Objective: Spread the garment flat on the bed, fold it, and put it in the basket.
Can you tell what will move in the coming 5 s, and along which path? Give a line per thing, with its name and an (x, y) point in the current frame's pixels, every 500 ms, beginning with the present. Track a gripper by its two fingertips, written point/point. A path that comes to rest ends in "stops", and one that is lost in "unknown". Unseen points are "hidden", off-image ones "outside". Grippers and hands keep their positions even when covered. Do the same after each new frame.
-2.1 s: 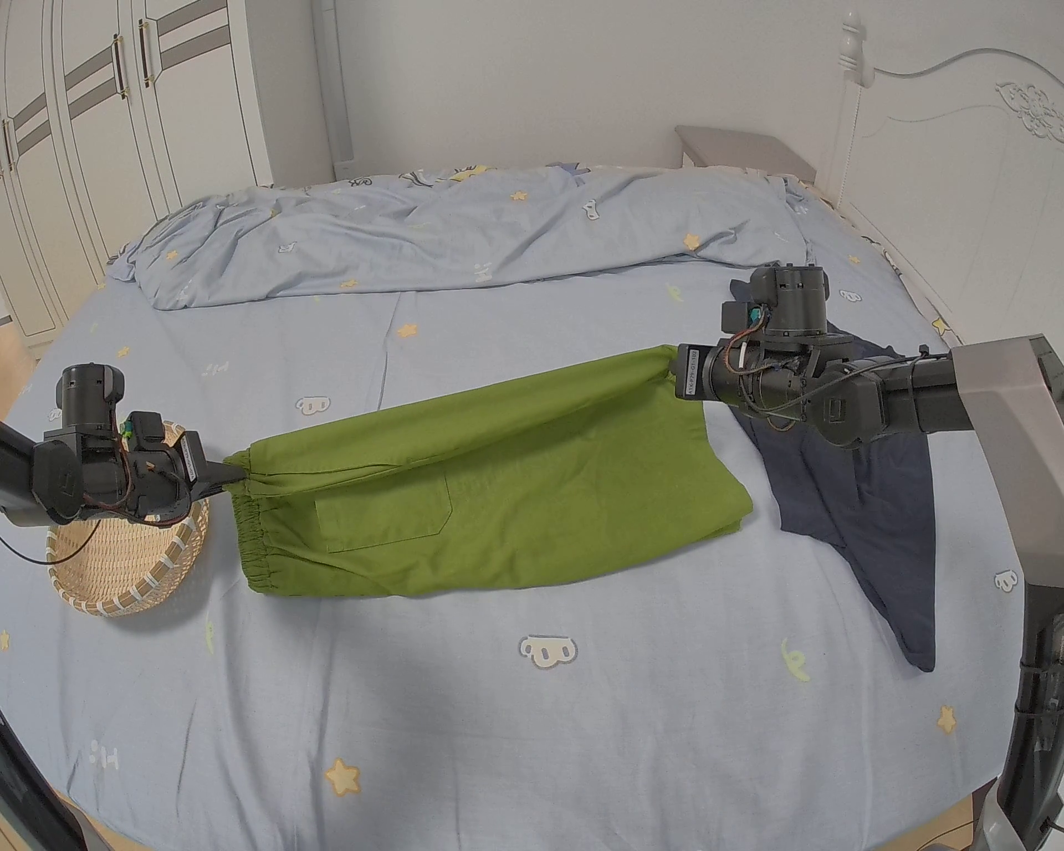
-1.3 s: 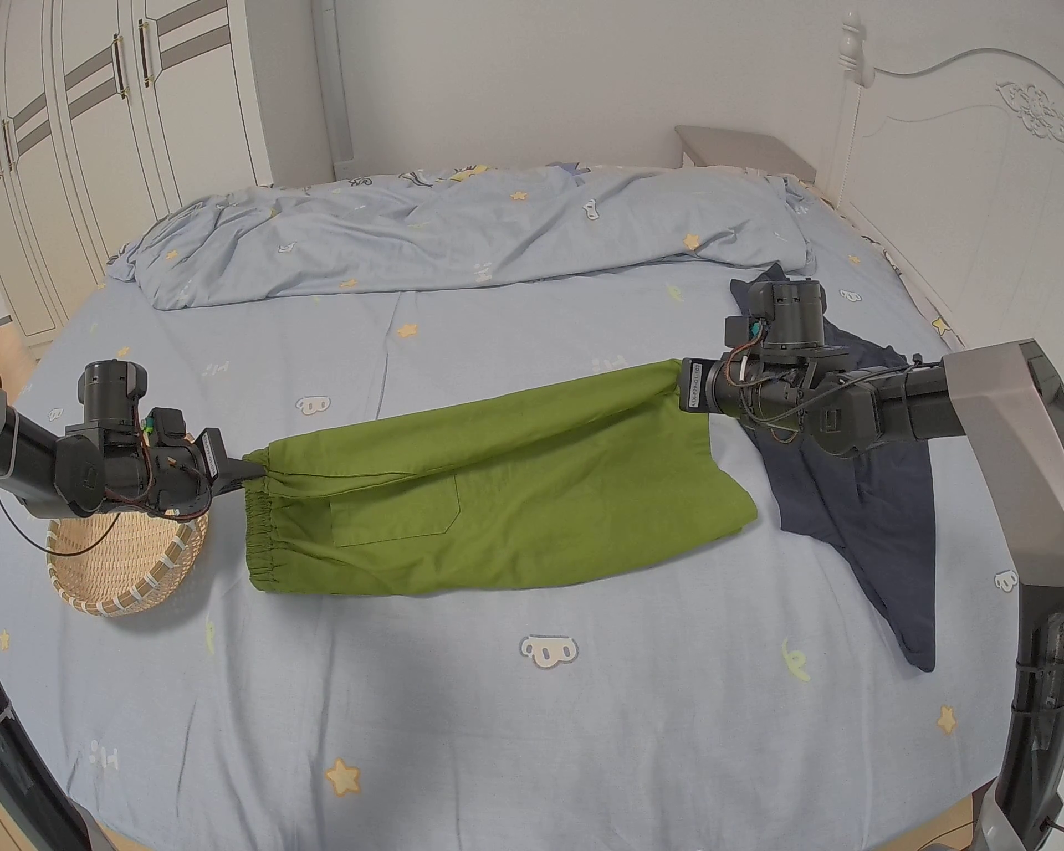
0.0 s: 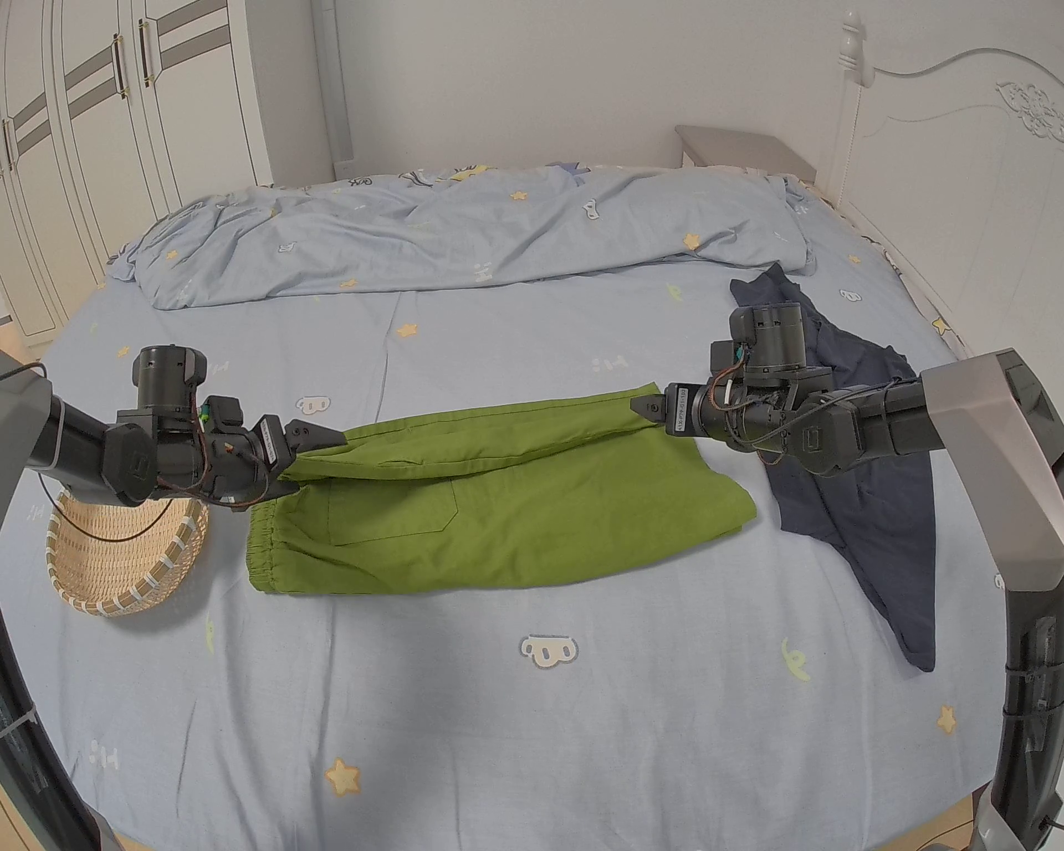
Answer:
robot's left gripper: (297, 479)/(343, 438) (284, 431)/(320, 382) (269, 434)/(306, 381) (248, 513)/(295, 480) (260, 532)/(307, 502) (270, 535)/(315, 505) (283, 529)/(311, 506) (286, 512)/(292, 506) (281, 501)/(287, 496) stops
robot's right gripper: (637, 403)/(705, 406) (651, 392)/(720, 397) (683, 394)/(751, 405) (744, 426)/(804, 444) (761, 436)/(817, 456) (761, 438)/(818, 458) (761, 440)/(817, 460) (754, 440)/(804, 466) (717, 472)/(761, 498) (686, 496)/(730, 517) (697, 499)/(719, 511)

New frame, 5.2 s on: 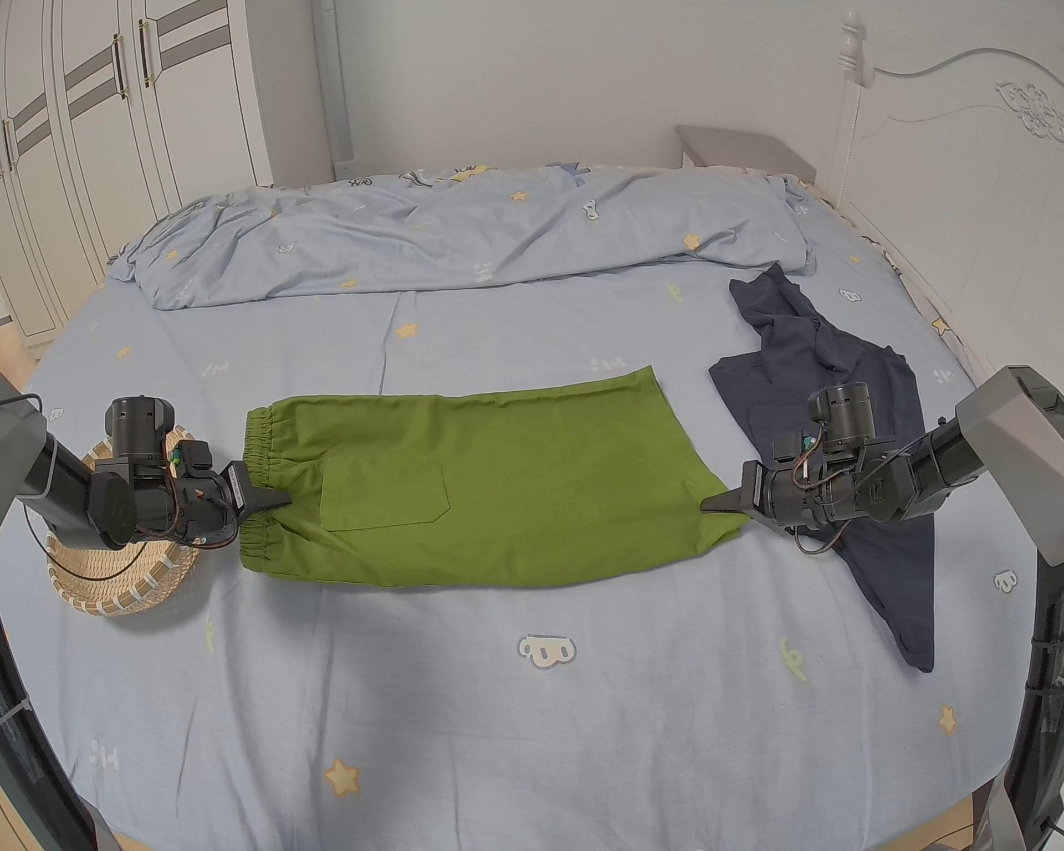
green shorts: (485, 482) (485, 488) (485, 548) (483, 642) (479, 672) (470, 677) (448, 674) (427, 667) (449, 660) (484, 658) (506, 669)
robot's left gripper: (280, 503)/(287, 497) (274, 506)/(280, 500) (248, 560)/(255, 556) (225, 639)/(232, 636) (217, 650)/(224, 647) (217, 649)/(224, 647) (190, 642)/(198, 639) (157, 613)/(165, 611) (237, 576)/(250, 574) (392, 588)/(411, 589) (474, 589)/(494, 588)
robot's right gripper: (706, 505)/(710, 507) (717, 500)/(722, 502) (739, 564)/(744, 566) (739, 710)/(746, 710) (738, 744)/(745, 743) (706, 750)/(770, 741) (725, 680)/(798, 663) (736, 666)/(810, 647) stops

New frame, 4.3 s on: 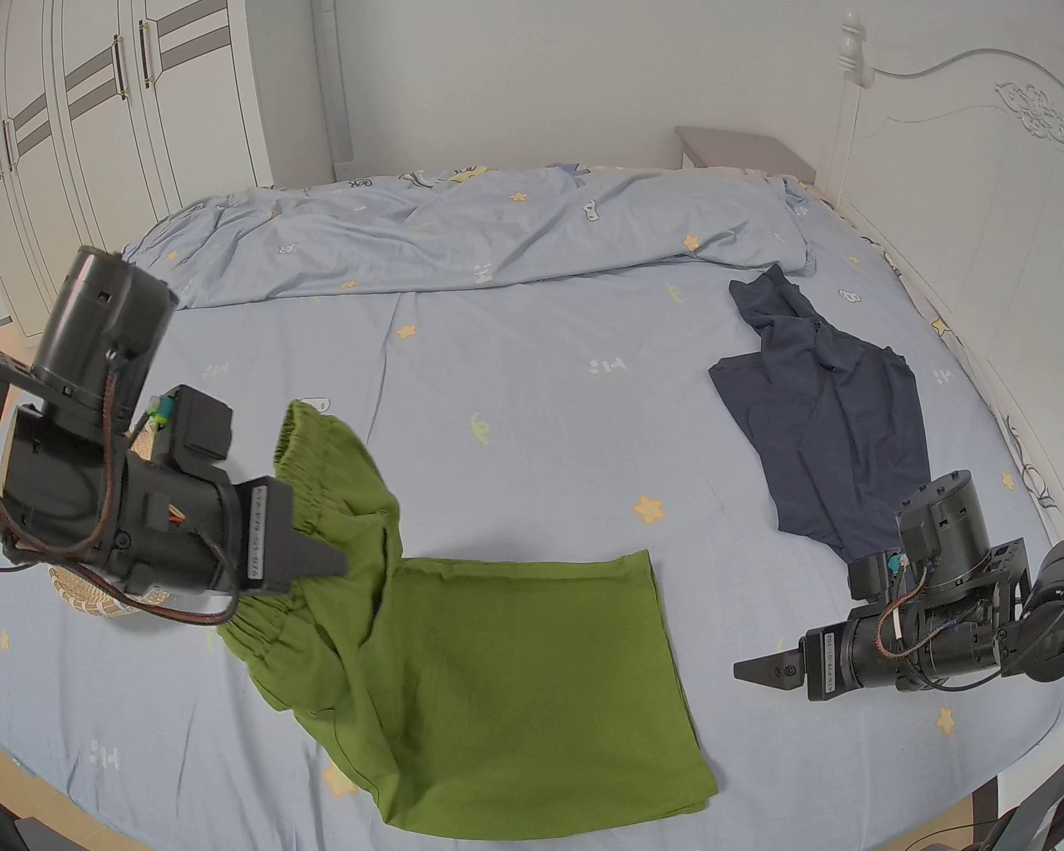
green shorts: (476, 653) (497, 664) (518, 675) (531, 684) (537, 691) (540, 695) (540, 695) (542, 695) (545, 695) (532, 687) (459, 651)
robot's left gripper: (329, 564)/(346, 562) (440, 611)/(460, 612) (518, 615)/(539, 614) (541, 628)/(658, 623) (531, 625)/(647, 595) (363, 638)/(428, 606) (376, 676)/(435, 656) (415, 684)/(475, 661) (454, 697)/(516, 673) (445, 684)/(450, 681) (381, 624)/(386, 621)
robot's right gripper: (738, 668)/(813, 649) (741, 669)/(815, 650) (741, 669)/(815, 651) (742, 671)/(816, 652) (741, 671)/(815, 652) (749, 609)/(822, 599) (792, 560)/(860, 557) (789, 566)/(858, 562) (787, 569)/(855, 565) (785, 571)/(854, 567) (780, 576)/(849, 570)

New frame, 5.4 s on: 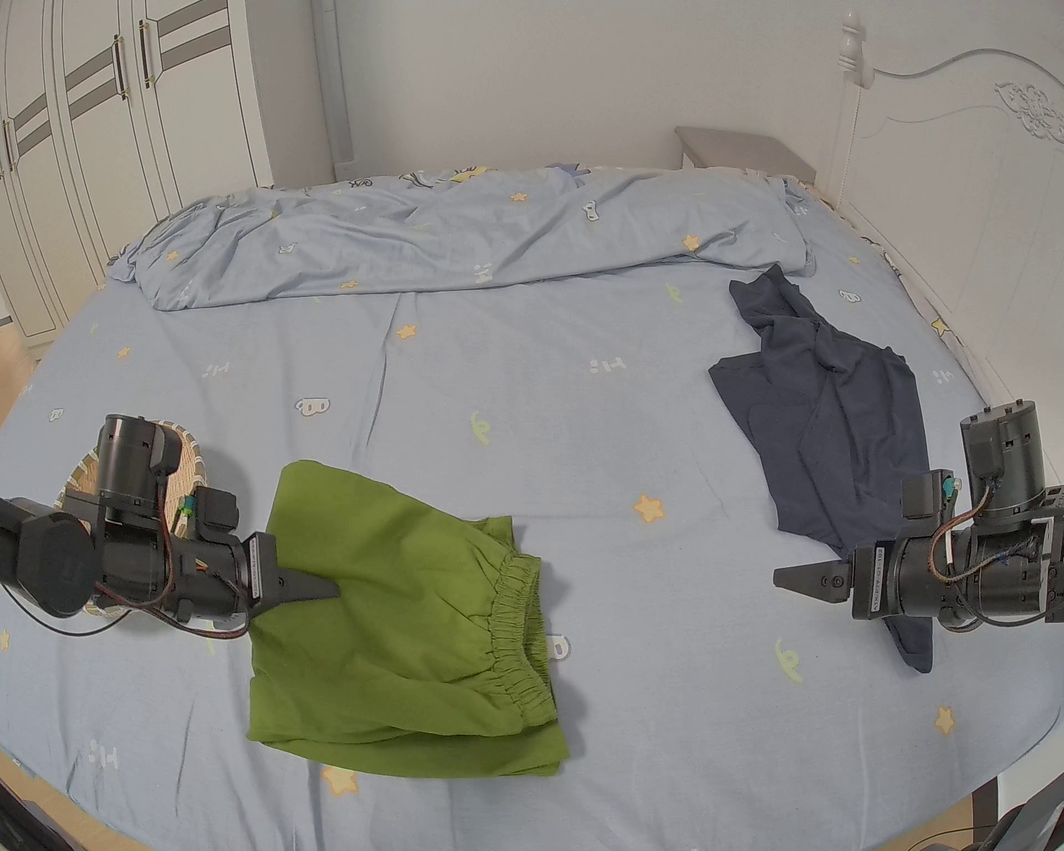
green shorts: (399, 628) (367, 617) (374, 628) (380, 644) (365, 594) (304, 478) (263, 442) (276, 512) stops
robot's left gripper: (331, 591)/(336, 588) (296, 571)/(300, 569) (312, 588)/(317, 585) (328, 612)/(333, 611) (357, 563)/(362, 566) (282, 405)/(288, 407) (204, 354)/(208, 352) (212, 470)/(216, 468) (232, 520)/(237, 518) (205, 522)/(257, 500) (126, 514)/(190, 494)
robot's right gripper: (778, 576)/(848, 570) (777, 576)/(847, 571) (776, 579)/(846, 573) (775, 580)/(845, 574) (776, 579)/(846, 573) (773, 581)/(844, 574) (771, 589)/(841, 580) (766, 594)/(837, 583) (763, 598)/(834, 586) (763, 598)/(835, 586) (779, 588)/(850, 570)

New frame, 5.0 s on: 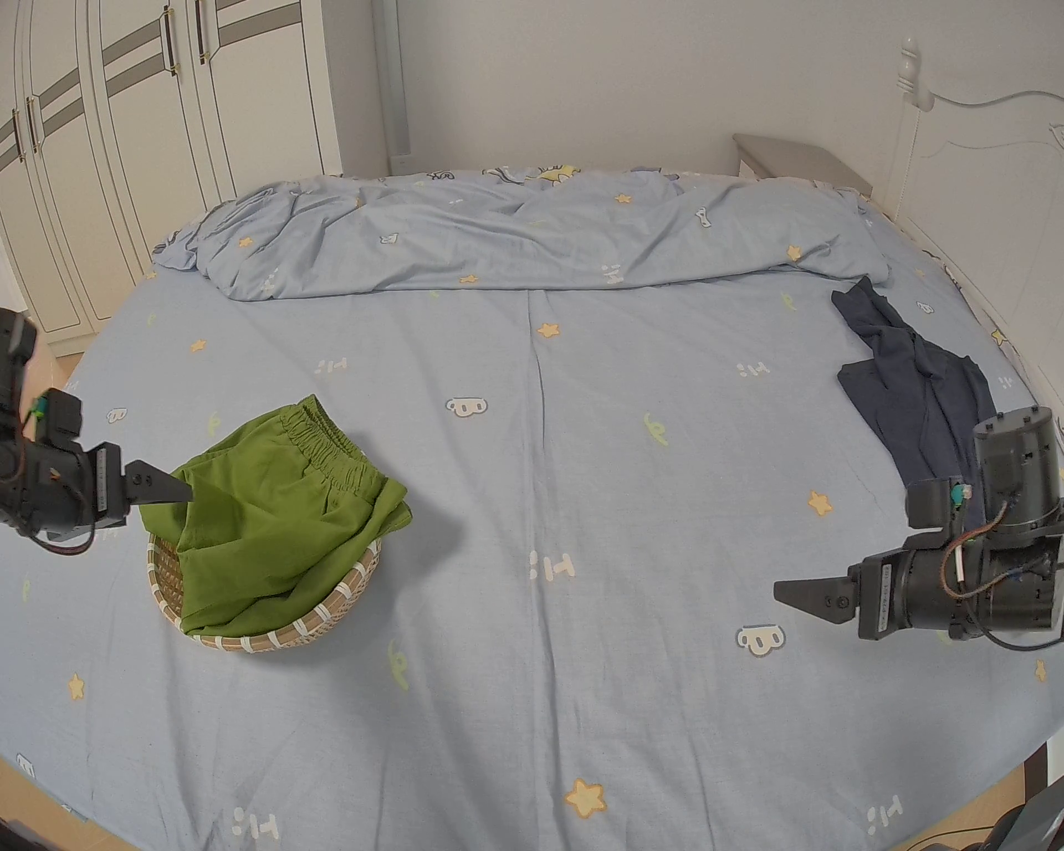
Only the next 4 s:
robot's left gripper: (126, 514)/(190, 494) (20, 559)/(75, 579) (61, 745)/(138, 819) (58, 741)/(134, 788) (35, 705)/(114, 754) (26, 706)/(102, 738) (40, 721)/(114, 742) (54, 716)/(130, 756) (47, 714)/(123, 753)
robot's right gripper: (779, 588)/(850, 570) (906, 634)/(964, 578) (1004, 724)/(1056, 658) (1006, 719)/outside (1004, 723)/outside (980, 718)/(1042, 673) (977, 723)/(1039, 682) stops

